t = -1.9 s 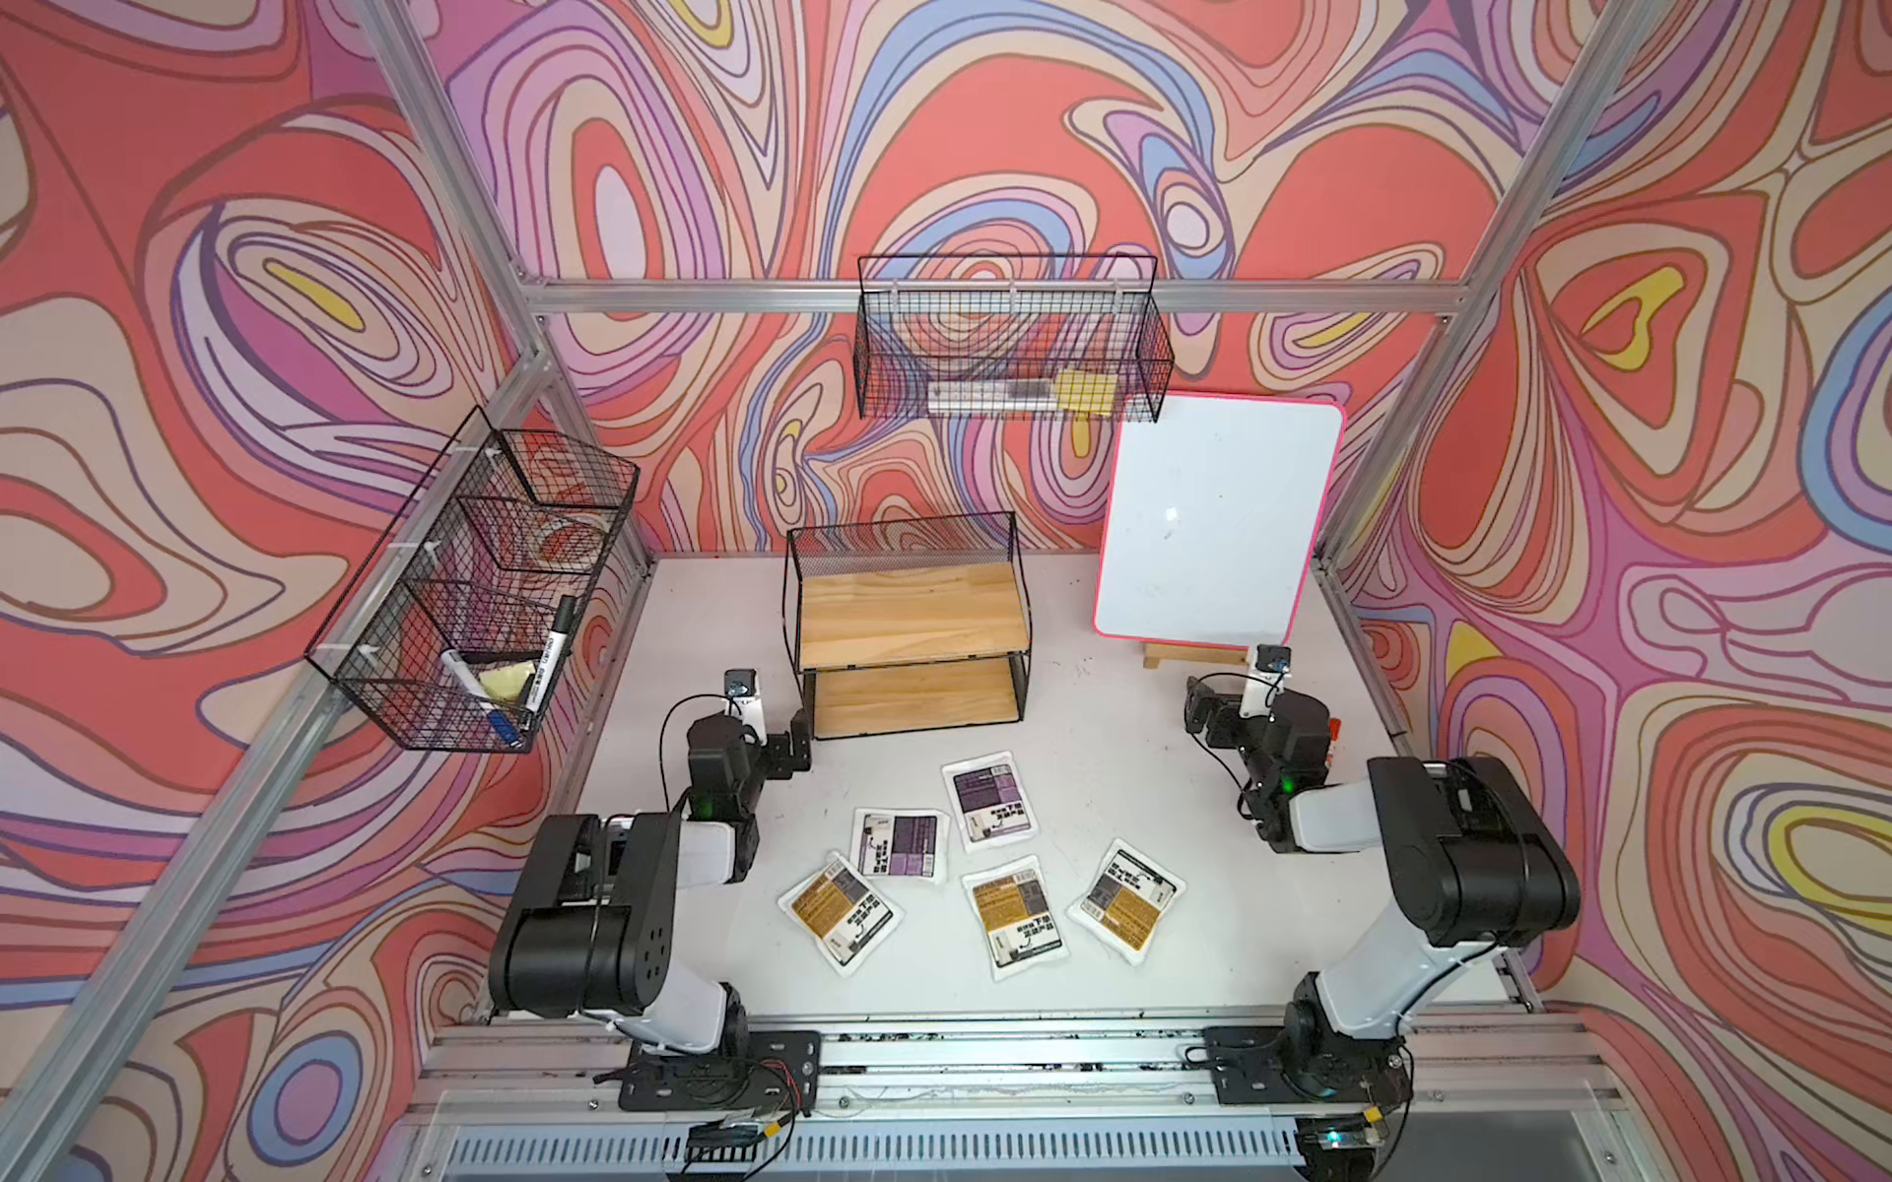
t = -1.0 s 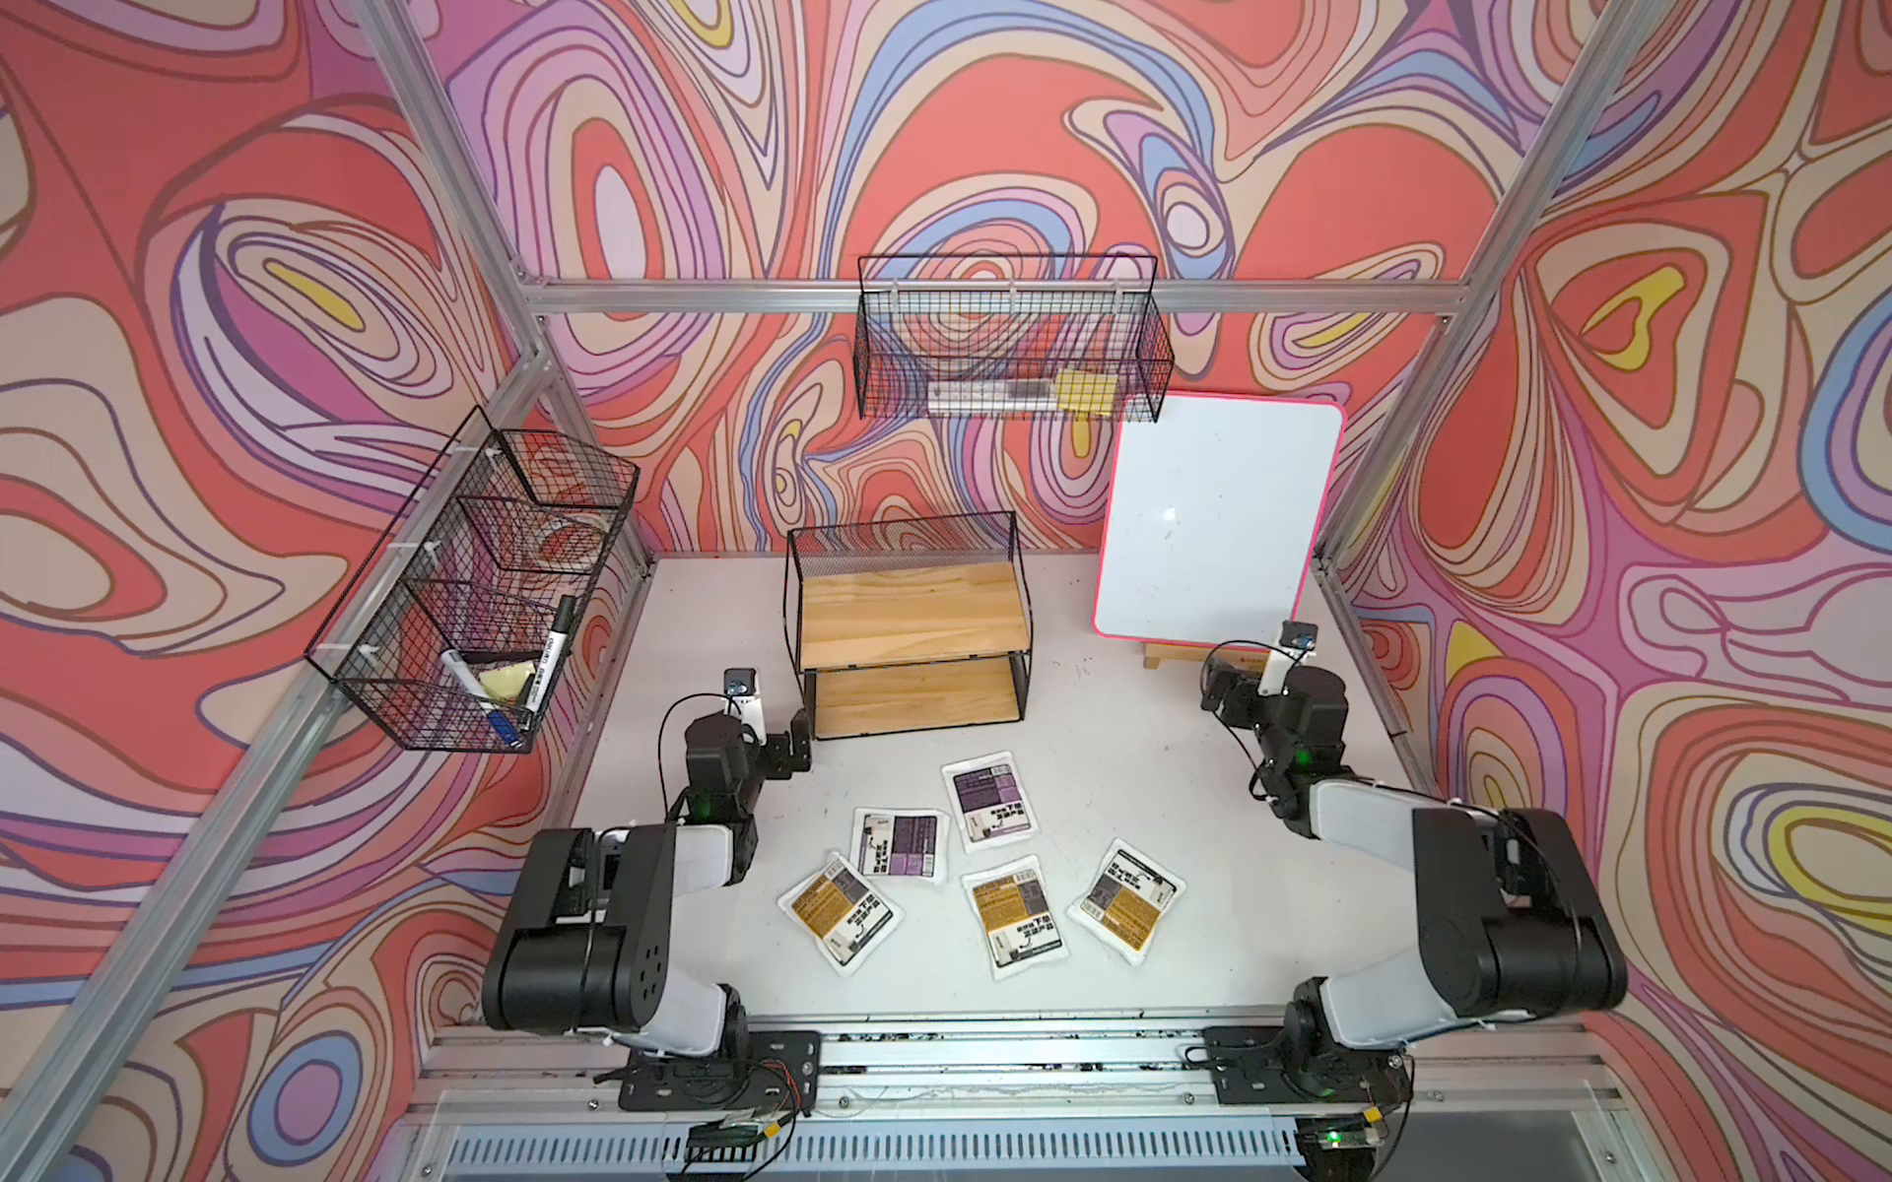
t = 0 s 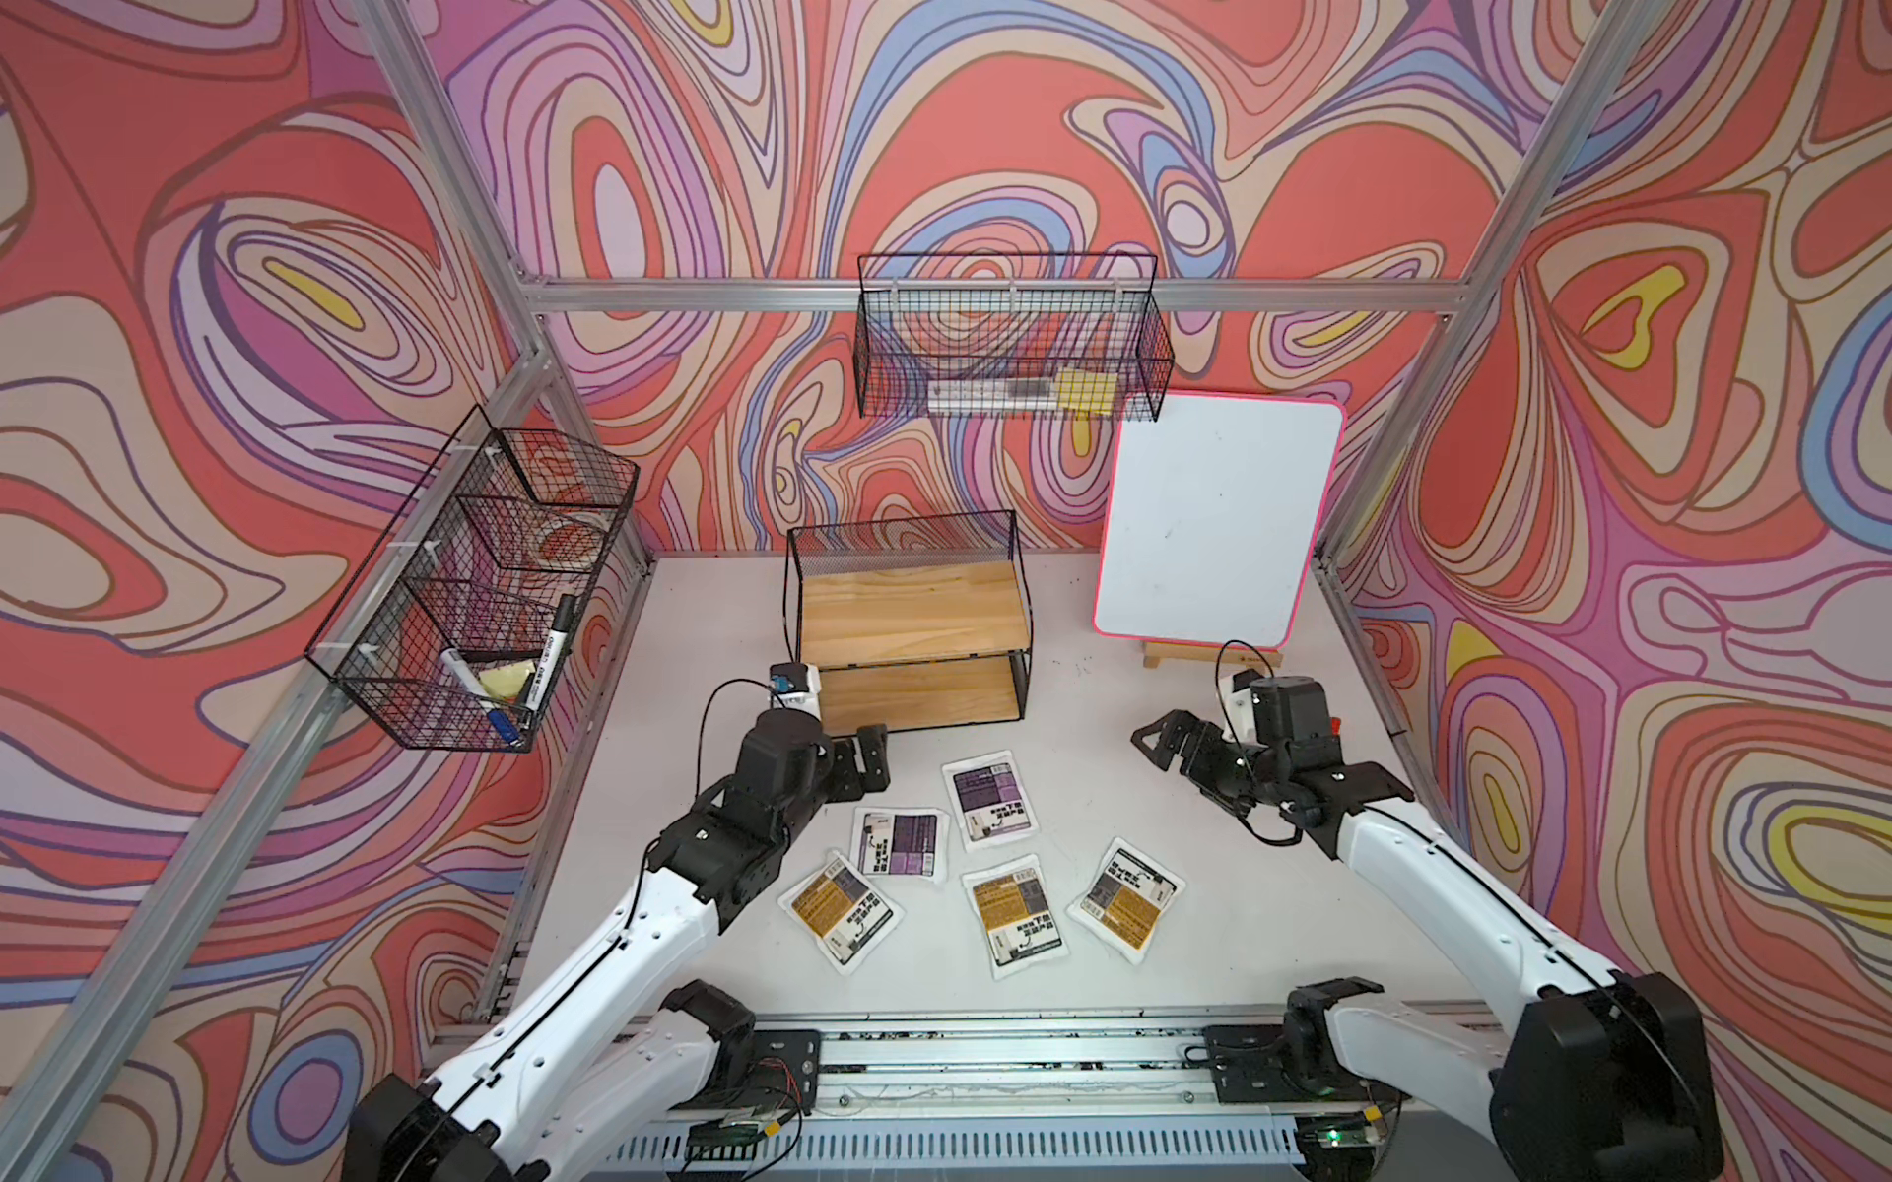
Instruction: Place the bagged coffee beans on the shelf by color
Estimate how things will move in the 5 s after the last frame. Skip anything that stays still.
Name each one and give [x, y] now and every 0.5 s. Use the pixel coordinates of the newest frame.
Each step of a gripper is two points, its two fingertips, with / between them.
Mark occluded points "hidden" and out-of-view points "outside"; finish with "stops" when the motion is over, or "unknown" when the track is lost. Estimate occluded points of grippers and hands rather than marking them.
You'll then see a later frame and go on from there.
yellow coffee bag: [1126, 901] [1126, 901] [1126, 901] [1103, 876] [1100, 872] [1100, 874] [1103, 878] stops
robot's left gripper: [810, 736]/[883, 728] [925, 759]/[997, 780] [954, 752]/[1024, 776] [955, 758]/[1025, 781] [973, 793]/[1040, 822] [1008, 808]/[1070, 851] stops
robot's right gripper: [1138, 738]/[1191, 773] [1150, 851]/[1209, 892] [1127, 878]/[1173, 934] [1090, 749]/[1123, 802] [1117, 802]/[1160, 850] [1124, 856]/[1167, 906] [1118, 853]/[1162, 895] [1114, 833]/[1160, 869] [1095, 821]/[1130, 849] [1102, 866]/[1132, 898] [1102, 873]/[1128, 903]

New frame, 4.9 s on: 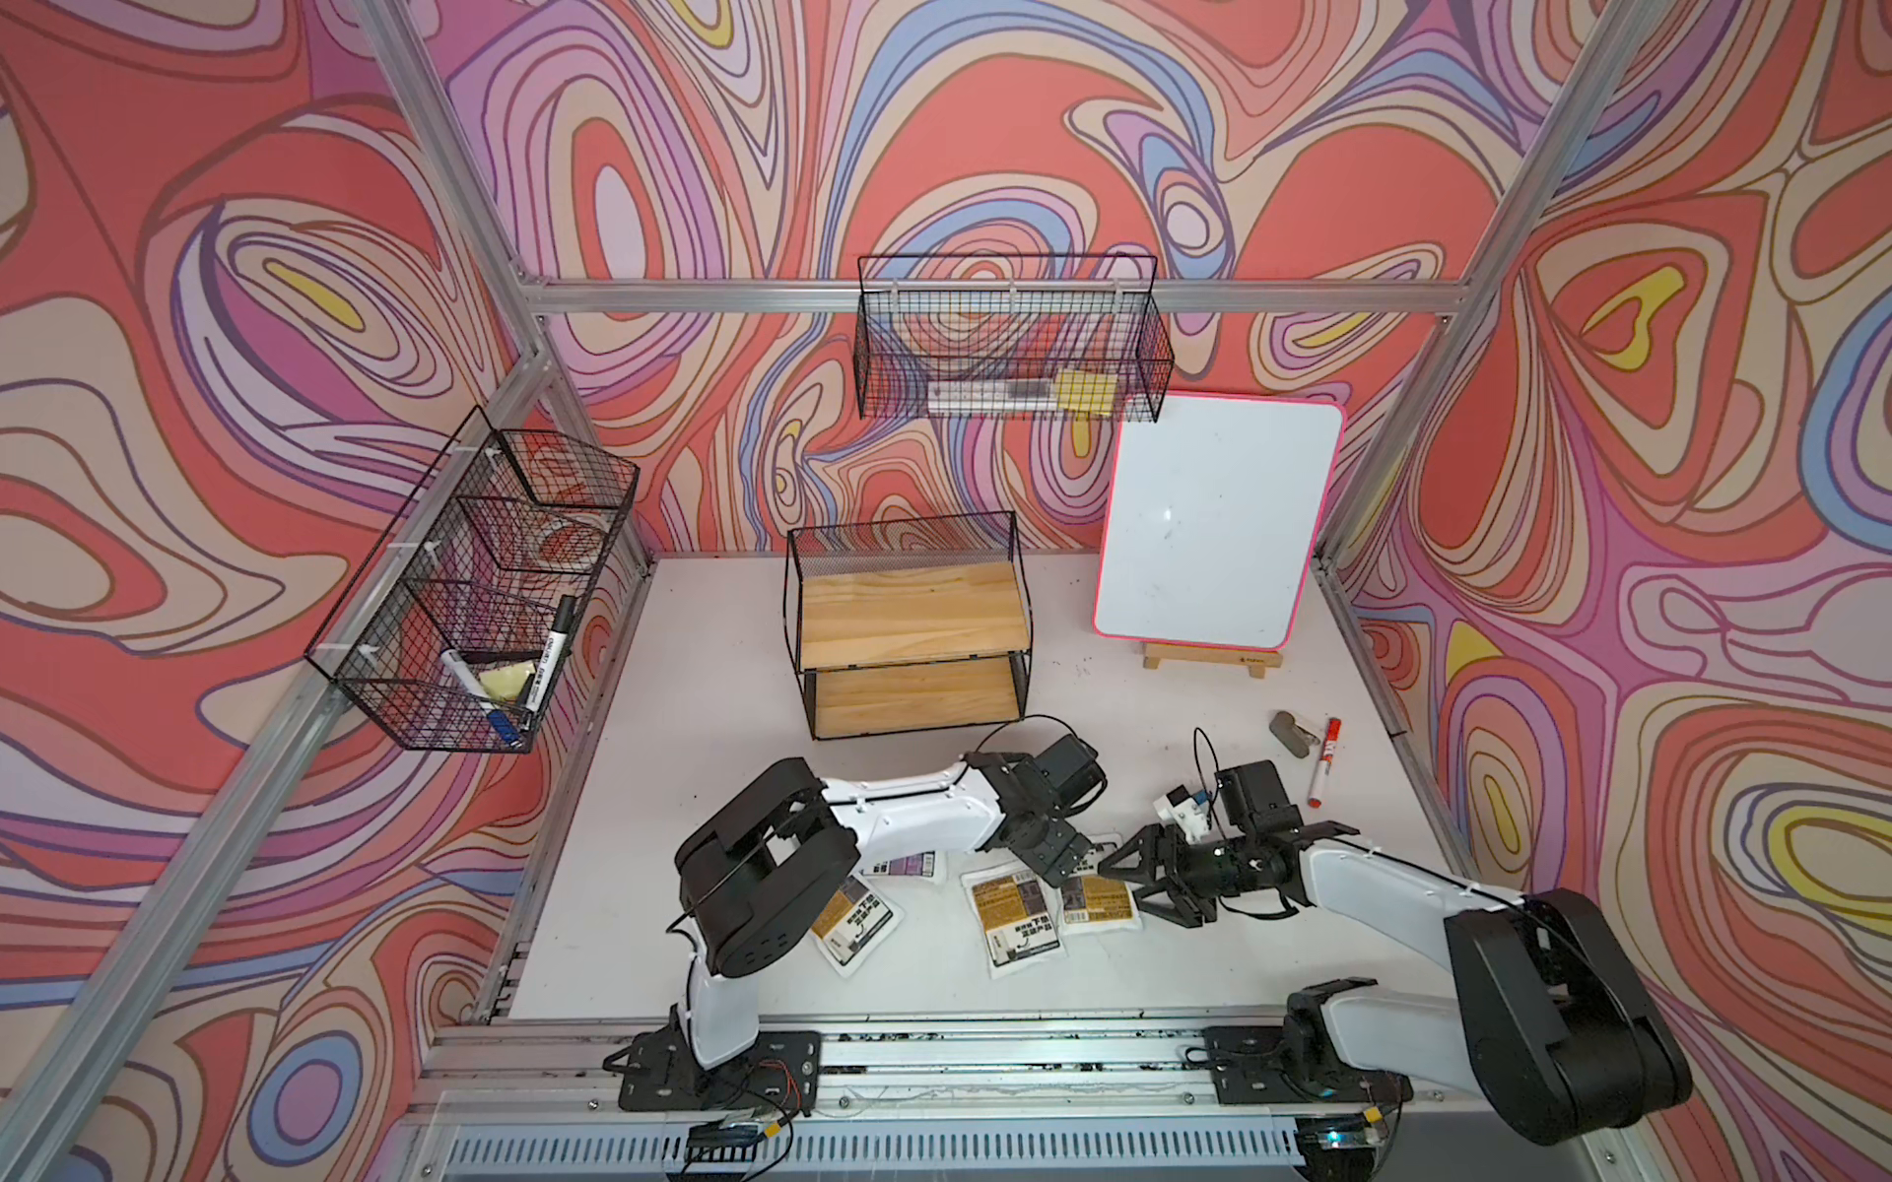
yellow coffee bag: [1094, 889] [1094, 882] [1094, 849] [1092, 794] [1079, 684] [1009, 587] [916, 590] [871, 601] [849, 606] stops
robot's left gripper: [1010, 806]/[1067, 853] [1008, 810]/[1064, 857] [1014, 789]/[1072, 836] [978, 692]/[1049, 726] [901, 638]/[981, 653] [786, 599]/[869, 590] [729, 617]/[808, 592] [724, 660]/[798, 628] stops
robot's right gripper: [1102, 872]/[1130, 903] [1111, 888]/[1121, 900] [1117, 872]/[1118, 874] [1117, 813]/[1119, 814] [1111, 693]/[1112, 695] [1039, 589]/[1040, 590] [933, 599]/[934, 600] [887, 613]/[888, 614] [866, 615]/[867, 616] [848, 606]/[866, 624] [855, 602]/[884, 627]

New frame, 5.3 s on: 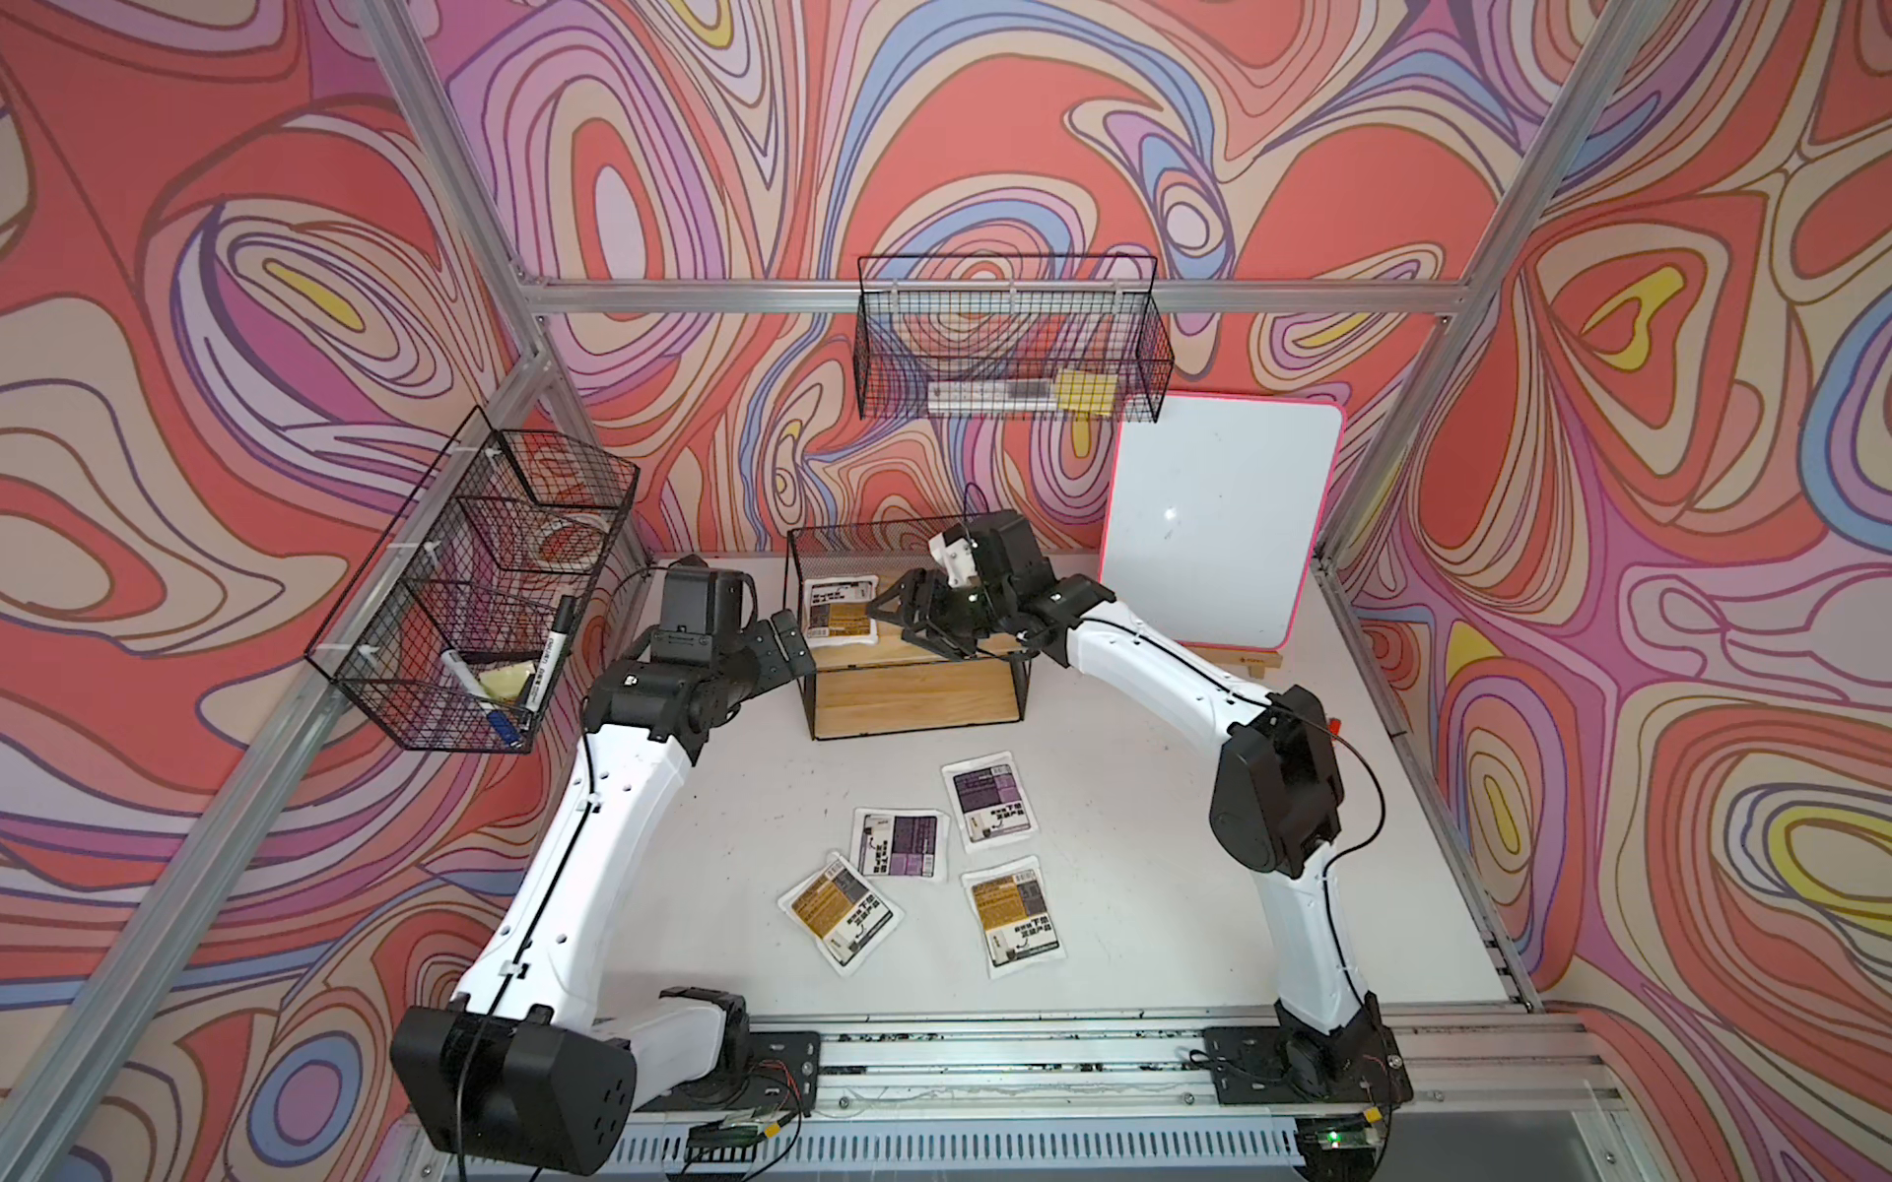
yellow coffee bag: [1014, 916] [1014, 916] [1014, 916] [1014, 916] [1014, 916] [1014, 916] [1014, 913] [1016, 912] [1022, 902] [1003, 850] [955, 765]
robot's left gripper: [721, 669]/[796, 636] [748, 691]/[821, 661] [812, 754]/[886, 740] [882, 815]/[955, 824] [922, 845]/[989, 878] [920, 847]/[985, 883] [921, 849]/[985, 885] [926, 843]/[991, 878] [946, 786]/[1016, 819] [916, 702]/[994, 726] [836, 670]/[919, 675]
robot's right gripper: [869, 608]/[902, 632] [928, 642]/[973, 658] [997, 788]/[1051, 796] [1040, 886]/[1088, 897] [1054, 932]/[1096, 951] [1035, 938]/[1075, 958] [1023, 930]/[1048, 945] [1036, 936]/[1044, 940] [1050, 935]/[1055, 938] [1032, 886]/[1036, 888] [974, 789]/[978, 791]

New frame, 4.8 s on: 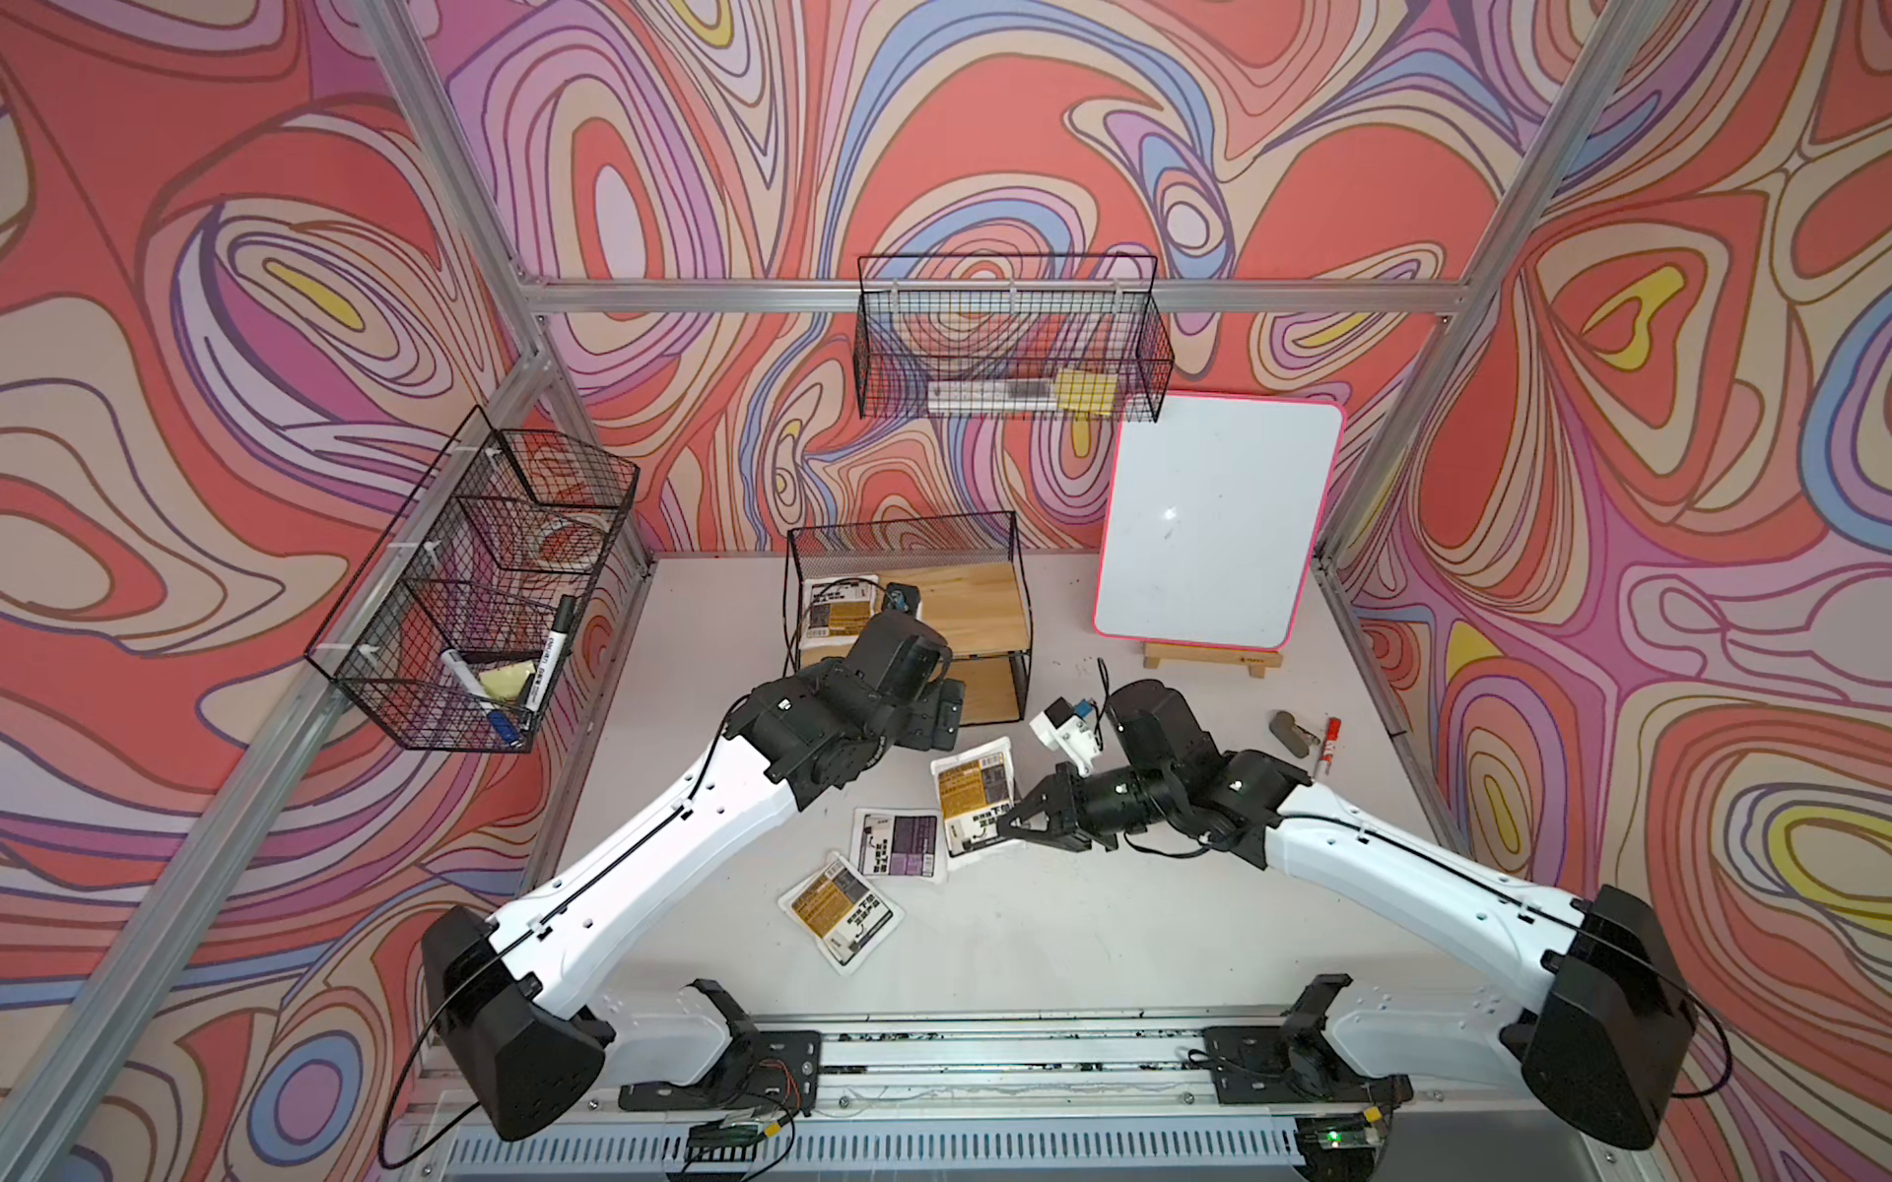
yellow coffee bag: [979, 801] [931, 709] [928, 623] stops
robot's left gripper: [868, 681]/[950, 695] [800, 665]/[883, 660] [774, 661]/[857, 649] [762, 667]/[847, 654] [762, 676]/[846, 662] [763, 682]/[846, 667] [763, 691]/[846, 675] [762, 699]/[844, 683] [757, 729]/[838, 713] [745, 786]/[826, 763] [731, 869]/[809, 835]
robot's right gripper: [1000, 829]/[1004, 830] [942, 738]/[945, 740] [940, 633]/[945, 636] [934, 621]/[941, 626] [922, 605]/[951, 624] [922, 602]/[954, 622] [920, 600]/[951, 621] [929, 604]/[963, 625] [924, 593]/[954, 610] [913, 626]/[941, 637] [913, 802]/[945, 798]

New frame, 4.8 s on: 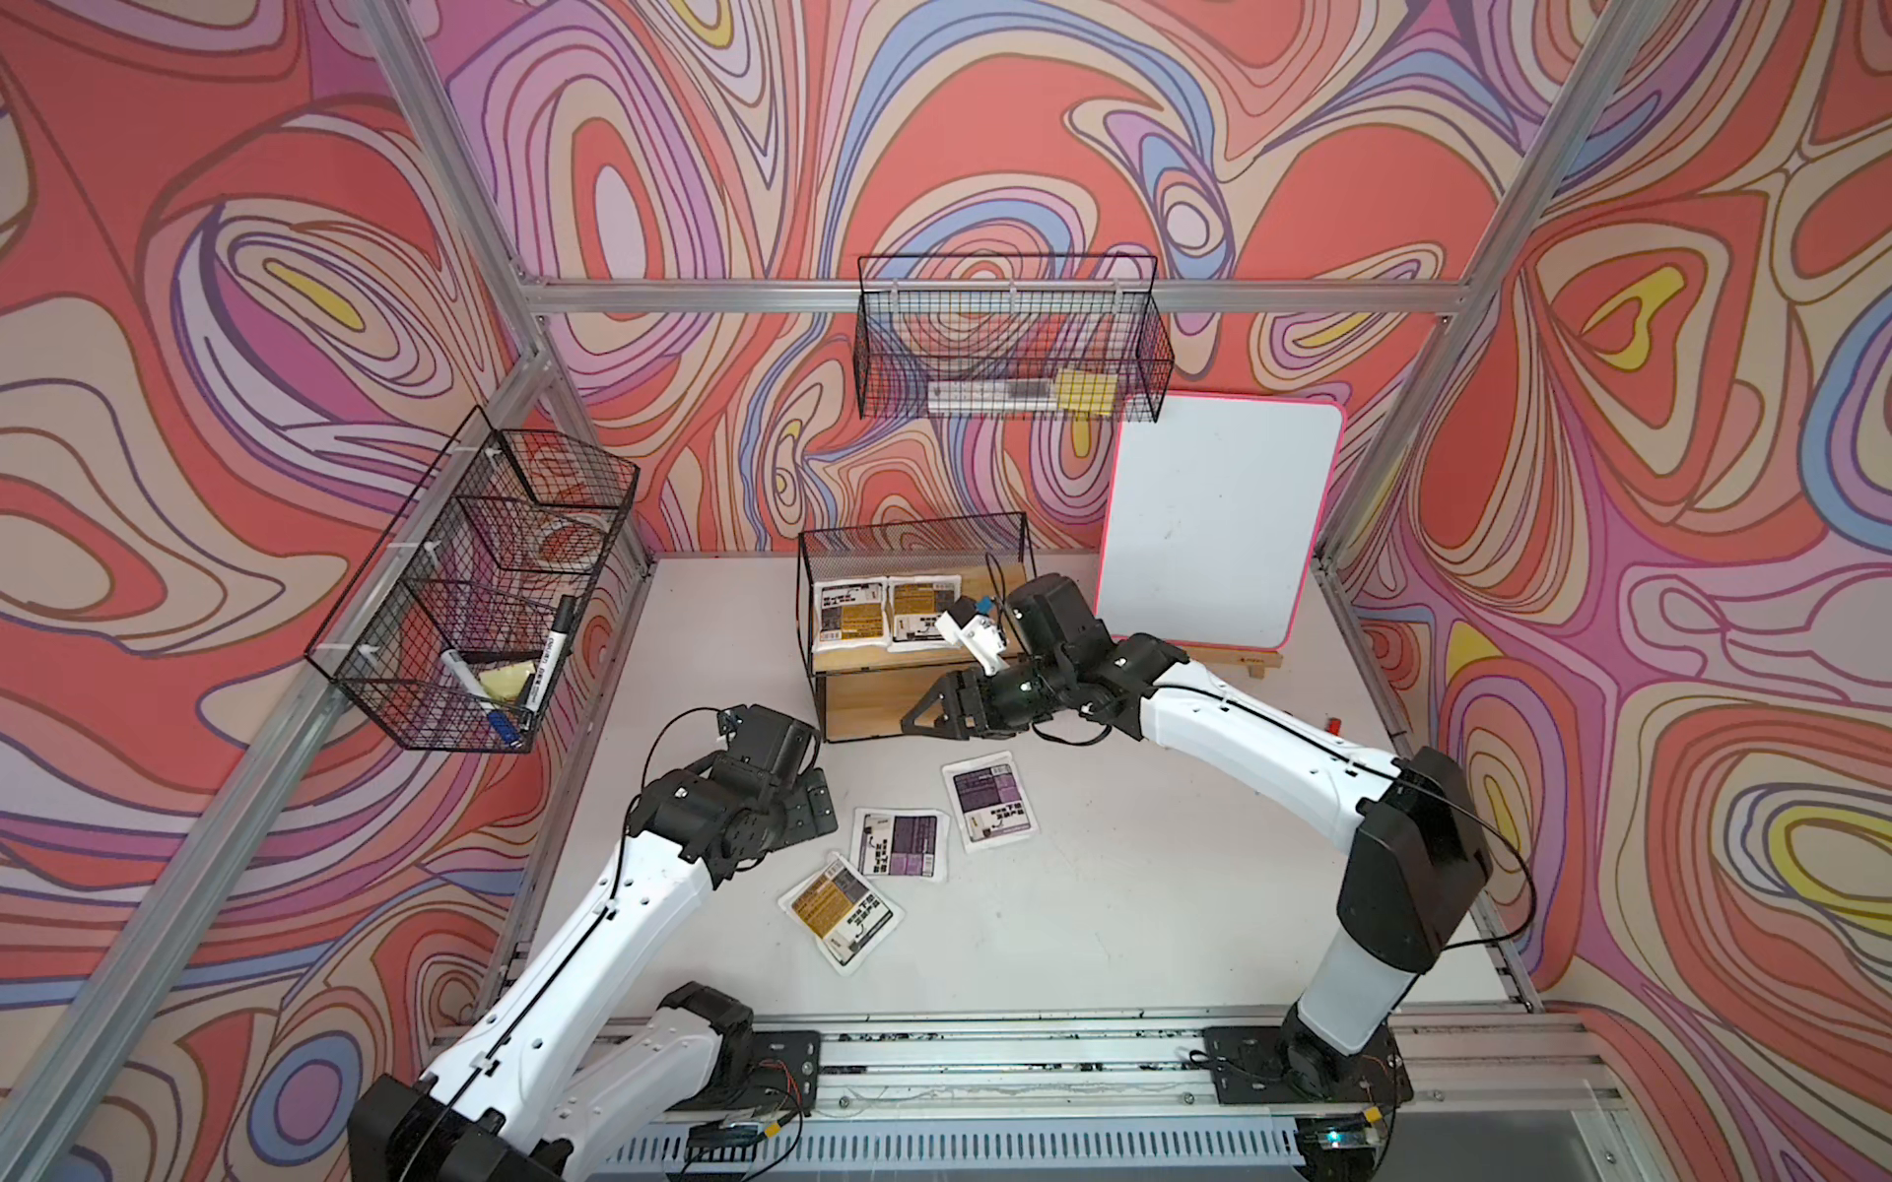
yellow coffee bag: [839, 910] [839, 910] [839, 910] [839, 910] [842, 914] [839, 916] [848, 901] [874, 815] [934, 703] [989, 609] [998, 605]
robot's left gripper: [736, 831]/[815, 802] [736, 912]/[811, 870] [734, 942]/[807, 900] [742, 933]/[814, 893] [742, 932]/[815, 893] [742, 931]/[815, 892] [754, 869]/[827, 829] [742, 764]/[823, 730] [745, 706]/[830, 681] [766, 697]/[850, 676] [771, 697]/[854, 676]
robot's right gripper: [905, 726]/[936, 726] [926, 878]/[959, 869] [919, 919]/[952, 909] [893, 916]/[927, 906] [871, 913]/[901, 909] [871, 919]/[875, 918] [880, 908]/[882, 907] [903, 850]/[905, 850] [966, 722]/[967, 722] [1018, 609]/[1020, 609] [1023, 618]/[1025, 618]

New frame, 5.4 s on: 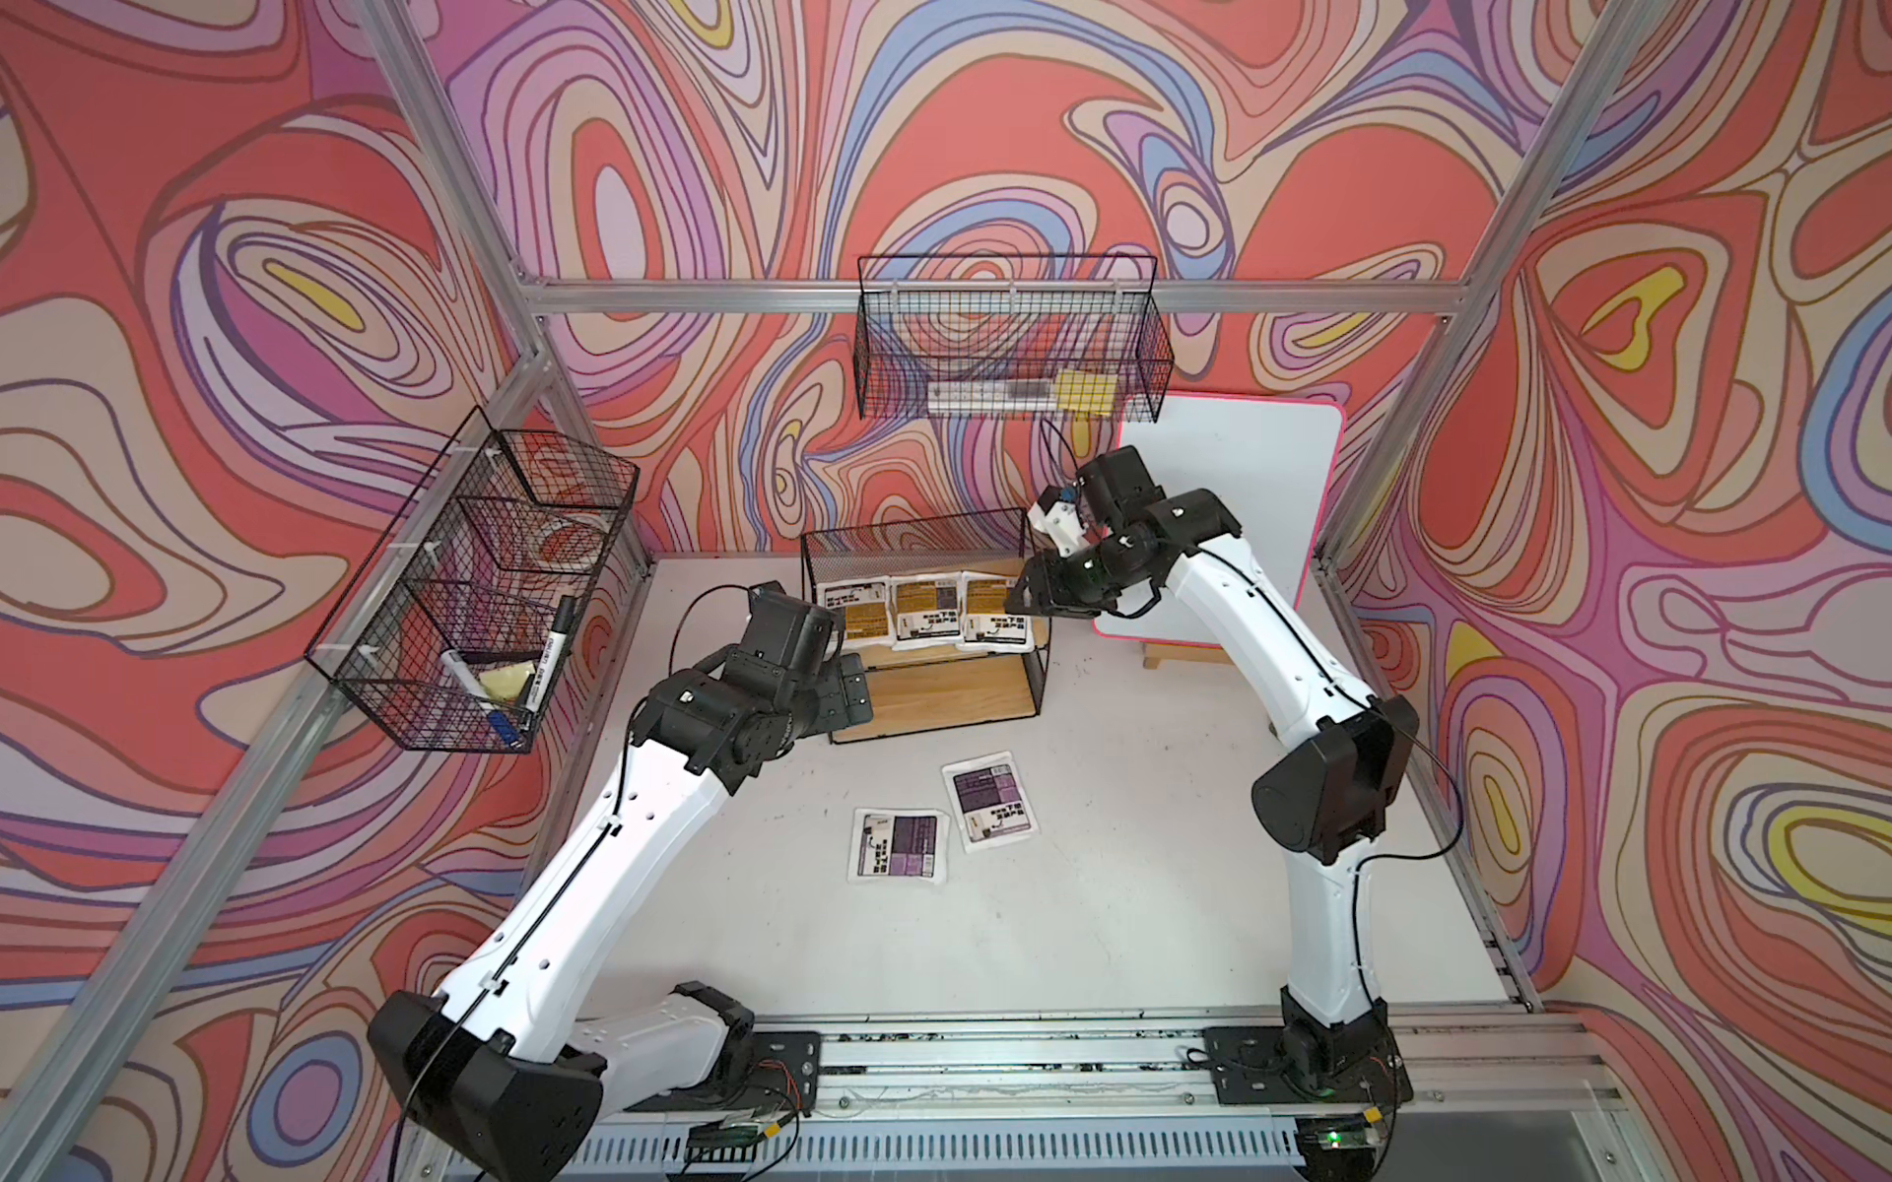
robot's left gripper: [773, 703]/[856, 682] [772, 704]/[855, 683] [777, 699]/[858, 677] [778, 701]/[859, 679] [778, 702]/[859, 680] [778, 705]/[858, 684] [776, 707]/[857, 686] [770, 709]/[852, 687] [771, 752]/[851, 734] [781, 818]/[856, 795] [811, 832]/[883, 810]
robot's right gripper: [1011, 606]/[1037, 608] [1013, 593]/[1042, 598] [977, 615]/[1010, 615] [976, 619]/[1009, 619] [977, 613]/[1010, 612] [983, 604]/[1017, 603] [983, 595]/[1018, 595] [985, 584]/[1041, 586] [1011, 657]/[1077, 662] [1017, 756]/[1071, 775] [999, 814]/[1050, 834]

